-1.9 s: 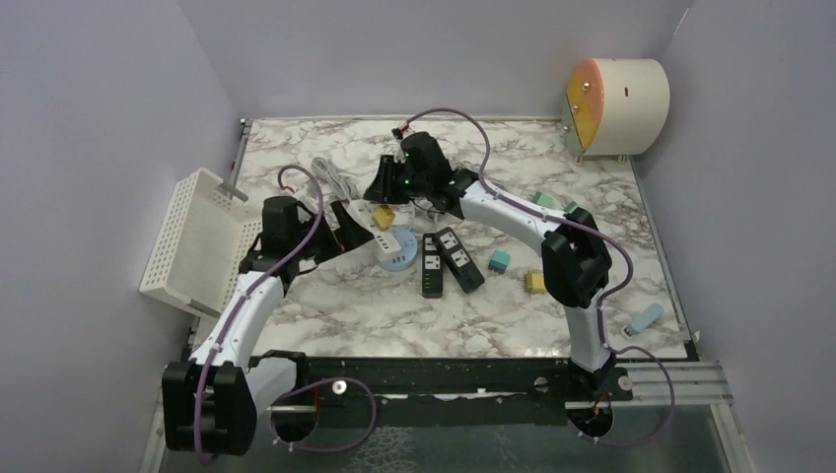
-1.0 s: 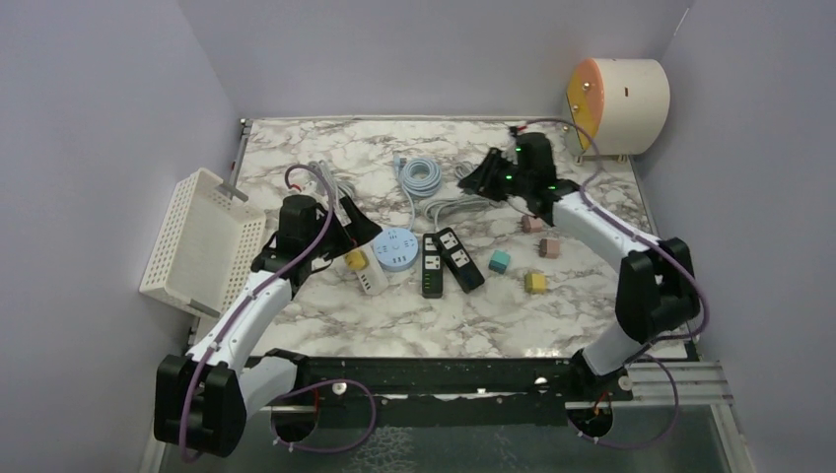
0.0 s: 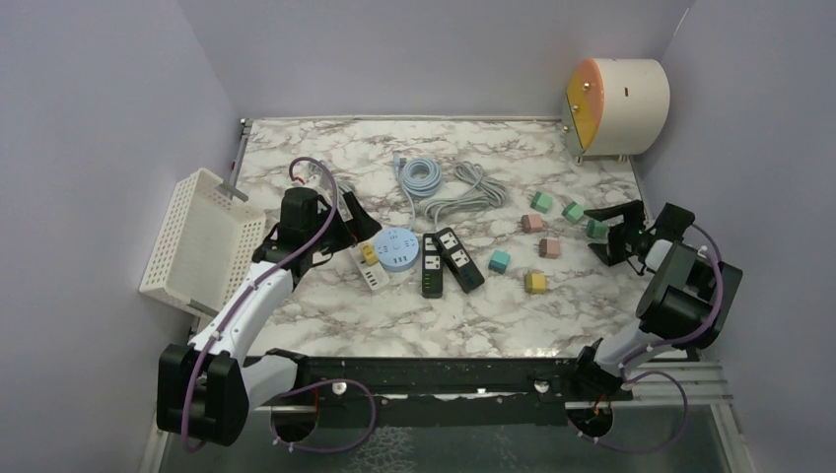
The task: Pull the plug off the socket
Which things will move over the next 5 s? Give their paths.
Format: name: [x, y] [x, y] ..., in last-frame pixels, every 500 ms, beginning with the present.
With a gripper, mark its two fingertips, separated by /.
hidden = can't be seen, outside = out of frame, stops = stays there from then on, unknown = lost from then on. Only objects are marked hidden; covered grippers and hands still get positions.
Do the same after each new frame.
white power strip: [367, 261] [367, 261] [367, 261] [365, 261] [365, 256] [364, 243] [359, 235] [360, 238] [385, 226] [342, 231] [335, 224]
yellow plug: [368, 253] [368, 253] [368, 253] hidden hidden hidden hidden hidden [407, 221] [379, 218] [362, 205]
green plug: [597, 229] [601, 216] [602, 210] [602, 210] [602, 210] [602, 210] [602, 210] [602, 210] [602, 210] hidden hidden
bundled grey cable: [332, 182] [332, 182] [332, 182] [332, 182] [331, 180] [330, 178] [329, 180] [331, 183] [369, 186] [391, 184] hidden
robot's left gripper: [350, 237]/[379, 225] [328, 236]/[356, 219] [312, 269]/[330, 243] [310, 271]/[327, 244] [327, 270]/[347, 249] [350, 276]/[372, 259] [361, 264]/[383, 249] [369, 255]/[375, 250] [397, 238]/[403, 235] [345, 252]/[353, 246] [326, 249]/[333, 241]
robot's right gripper: [588, 213]/[590, 243] [507, 177]/[530, 196] [359, 229]/[391, 213] [357, 265]/[381, 247] [362, 257]/[371, 252] [364, 228]/[373, 227] [361, 228]/[370, 227] [363, 235]/[371, 234] [426, 217]/[430, 220] [503, 189]/[503, 189] [394, 206]/[414, 199]

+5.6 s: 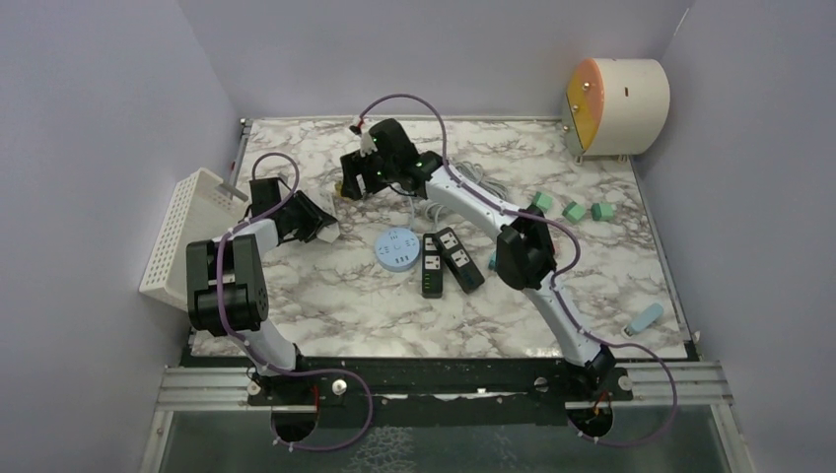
white power strip: [325, 214] [325, 212] [325, 212] [326, 212] [327, 212] [344, 230] [362, 251] [342, 227] [342, 229] [343, 235] [344, 236]
yellow plug: [341, 189] [345, 190] [347, 193] [341, 188] [334, 178] [365, 192] [406, 210] [406, 210] [406, 210] hidden hidden
robot's left gripper: [328, 227]/[334, 219] [331, 220]/[337, 213] [331, 221]/[337, 213] [332, 223]/[338, 216] [332, 224]/[338, 217] [358, 247]/[365, 241] [362, 263]/[369, 256] [349, 241]/[356, 235] [346, 246]/[354, 239] [318, 239]/[346, 223] [311, 229]/[340, 213]
robot's right gripper: [342, 195]/[364, 184] [335, 202]/[354, 181] [337, 200]/[348, 181] [343, 192]/[343, 191] [345, 185]/[345, 184] [354, 179]/[357, 175] [369, 191]/[374, 185] [389, 186]/[408, 177] [387, 218]/[412, 208] [388, 223]/[403, 217] [392, 219]/[400, 215]

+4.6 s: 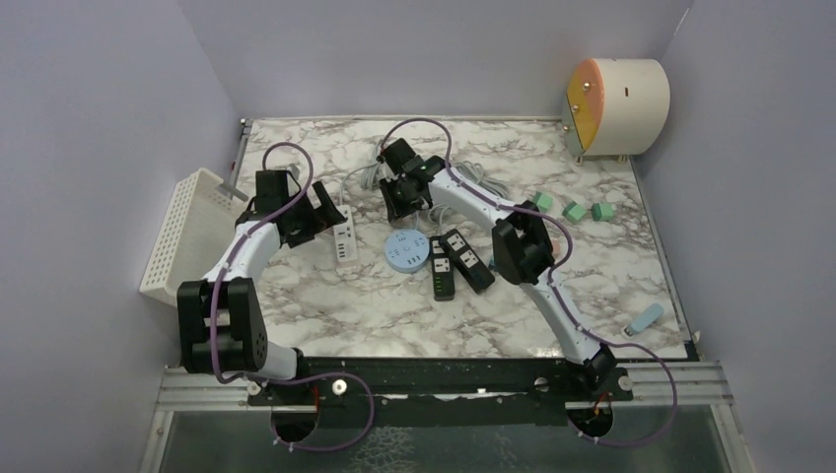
yellow plug: hidden hidden [485, 161] hidden [541, 254] [537, 262] [535, 257] stops
teal plug: [499, 261] [499, 261] [499, 261] [499, 261] [499, 261] [499, 261] [499, 261] [499, 261] [498, 262] [518, 246] [567, 243]
robot's left gripper: [314, 235]/[343, 219] [310, 229]/[340, 214] [316, 221]/[346, 206] [337, 222]/[368, 210] [335, 224]/[367, 213] [334, 227]/[366, 216] [334, 229]/[365, 217] [333, 232]/[365, 221] stops
robot's right gripper: [391, 221]/[399, 218] [393, 212]/[401, 208] [508, 194]/[515, 196] [563, 229]/[574, 233] [531, 267]/[542, 264] [537, 274]/[550, 267] [510, 269]/[543, 255] [472, 250]/[496, 251] [490, 254]/[512, 260] [489, 257]/[504, 261] [598, 240]/[607, 253]

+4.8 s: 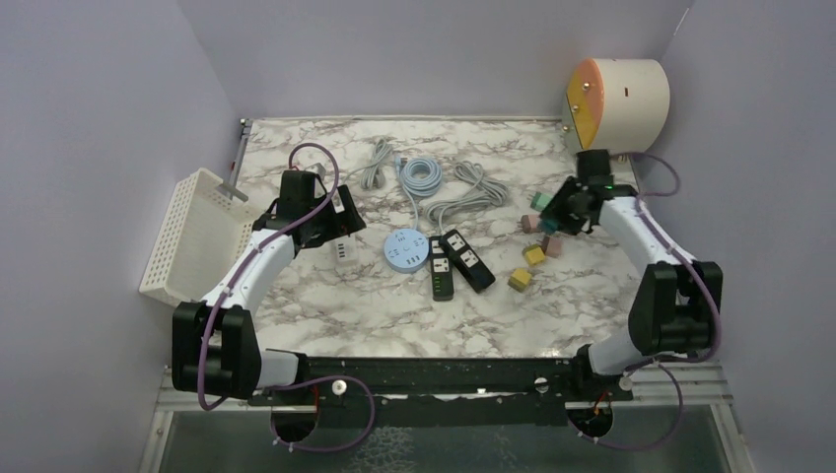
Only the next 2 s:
teal plug: [549, 223] [590, 266] stops
robot's left gripper: [331, 235]/[364, 224] [331, 235]/[364, 225] [330, 234]/[363, 223] [316, 194]/[353, 187] [295, 163]/[338, 164]
robot's right gripper: [544, 217]/[557, 227] [593, 262]/[600, 277] [614, 219]/[630, 254] [538, 174]/[571, 179] [507, 181]/[540, 173]

